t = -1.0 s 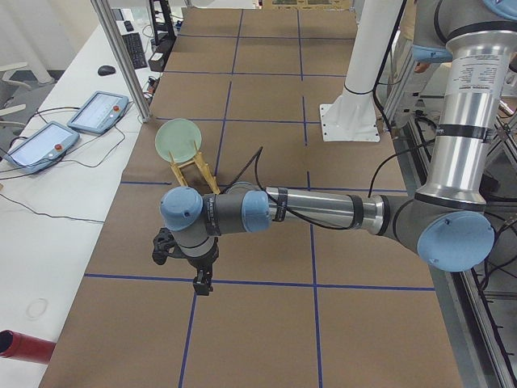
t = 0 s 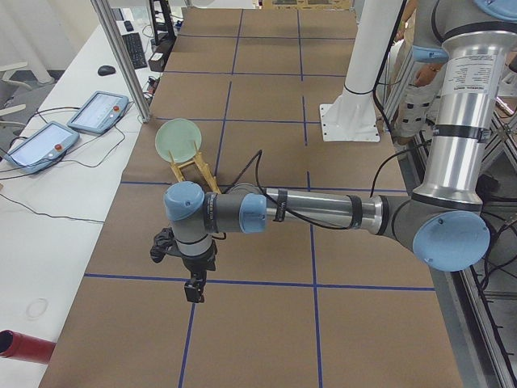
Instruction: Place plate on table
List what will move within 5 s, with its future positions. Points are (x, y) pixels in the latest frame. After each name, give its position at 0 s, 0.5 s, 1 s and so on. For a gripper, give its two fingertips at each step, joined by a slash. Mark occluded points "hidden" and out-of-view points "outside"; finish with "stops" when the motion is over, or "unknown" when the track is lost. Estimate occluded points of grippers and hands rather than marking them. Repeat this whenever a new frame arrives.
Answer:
pale green plate: (179, 141) (179, 141) (179, 141) (179, 141) (179, 141) (179, 130) (179, 118) (179, 106) (205, 116) (238, 132) (262, 143)
black robot gripper: (194, 302)/(198, 297) (195, 255)/(199, 250) (189, 218)/(193, 213) (183, 181)/(186, 177) (177, 145)/(179, 141) (178, 126)/(181, 122) (181, 110)/(183, 107) (184, 94)/(186, 91) (206, 104)/(208, 101) (233, 119)/(234, 117) (253, 130)/(253, 127)

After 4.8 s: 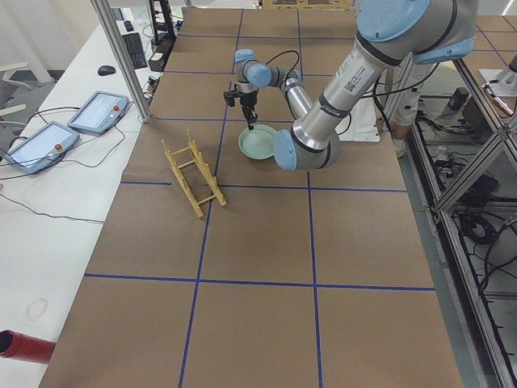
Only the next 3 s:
pale green plate: (259, 142) (267, 146) (272, 148) stops
black robot gripper: (250, 129)/(251, 127) (257, 131)/(258, 127) (246, 142)/(247, 138) (200, 173)/(203, 168) (179, 206)/(183, 200) (192, 241)/(195, 236) (204, 276)/(208, 271)

